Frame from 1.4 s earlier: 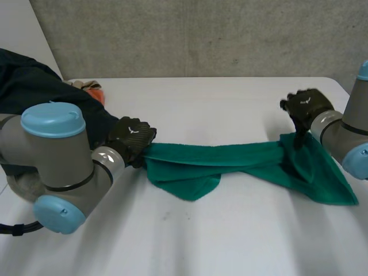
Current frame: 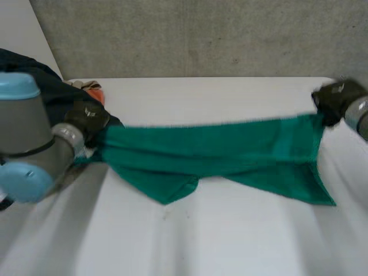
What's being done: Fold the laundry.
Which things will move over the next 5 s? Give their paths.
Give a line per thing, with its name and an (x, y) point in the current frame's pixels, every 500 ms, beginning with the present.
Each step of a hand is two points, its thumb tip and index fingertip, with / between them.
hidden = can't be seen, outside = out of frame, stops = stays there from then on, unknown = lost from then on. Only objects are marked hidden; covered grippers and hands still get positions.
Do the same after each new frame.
green towel: (216, 155) (192, 131) (168, 106) (147, 92) (144, 101) (143, 103) (141, 123) (138, 143) (154, 147) (173, 147) (193, 147)
left black robot hand: (99, 140)/(107, 126) outside outside outside outside outside outside (78, 57)/(86, 37) (81, 69)/(90, 49) (85, 83)/(94, 64) (90, 97)/(98, 78)
right black robot hand: (325, 123)/(318, 110) (278, 132)/(272, 109) (230, 140)/(226, 107) (189, 145)/(186, 106) (170, 163)/(167, 134) (183, 172)/(174, 141) (234, 132)/(226, 112) (284, 92)/(277, 82) (300, 93)/(292, 84) (308, 105)/(298, 94) (316, 117)/(304, 103)

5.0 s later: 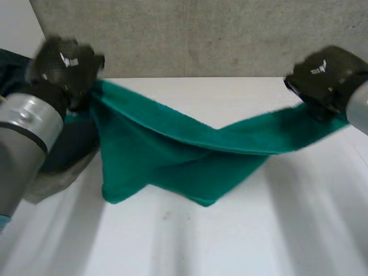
green towel: (193, 147) (200, 142) (207, 137) (214, 132) (212, 134) (211, 134) (211, 135) (211, 138) (214, 148) (225, 180) (227, 164)
left black robot hand: (90, 97)/(98, 78) (102, 111)/(110, 93) (114, 125)/(122, 108) (126, 139)/(135, 122) (113, 134)/(120, 118) (111, 134)/(118, 118) (112, 142)/(119, 127) (113, 154)/(120, 139) (110, 170)/(118, 156) (119, 195)/(131, 178) (137, 134)/(145, 107)
right black robot hand: (316, 117)/(304, 103) (308, 131)/(297, 111) (301, 144)/(291, 119) (294, 158)/(285, 126) (303, 170)/(292, 139) (297, 177)/(285, 152) (301, 166)/(292, 148) (310, 158)/(304, 145) (324, 174)/(317, 159) (351, 198)/(338, 178) (329, 153)/(312, 115)

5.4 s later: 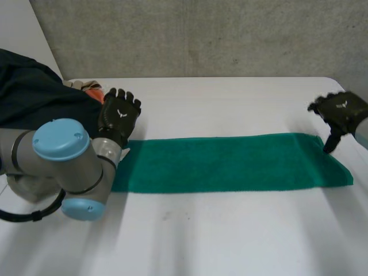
green towel: (227, 164) (227, 164) (233, 167) (218, 169) (207, 170) (199, 170) (185, 174) (180, 178) (178, 178) (177, 178) (198, 161)
left black robot hand: (127, 141)/(138, 101) (128, 159)/(144, 112) (120, 154)/(135, 102) (114, 149)/(128, 93) (147, 156)/(163, 102) (139, 164)/(154, 108) (146, 147)/(154, 84) (156, 191)/(161, 136) (162, 191)/(176, 137) (167, 175)/(192, 120) (171, 165)/(202, 108)
right black robot hand: (326, 151)/(309, 109) (334, 184)/(328, 164) (317, 145)/(301, 121) (218, 161)/(202, 141) (223, 189)/(211, 167) (228, 171)/(214, 151) (211, 162)/(194, 114) (204, 190)/(188, 146) (200, 198)/(187, 160) (197, 201)/(187, 165) (218, 177)/(211, 148)

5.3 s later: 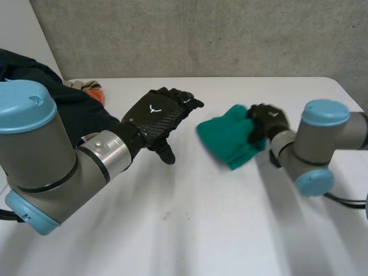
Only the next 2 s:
green towel: (233, 135) (315, 116) (322, 118) stops
left black robot hand: (171, 162)/(203, 105) (175, 159)/(206, 103) (174, 160)/(203, 107) (173, 164)/(202, 111) (172, 167)/(200, 116)
right black robot hand: (251, 140)/(248, 117) (332, 124)/(332, 103) (346, 128)/(355, 94) (345, 130)/(346, 98) (346, 129)/(344, 101)

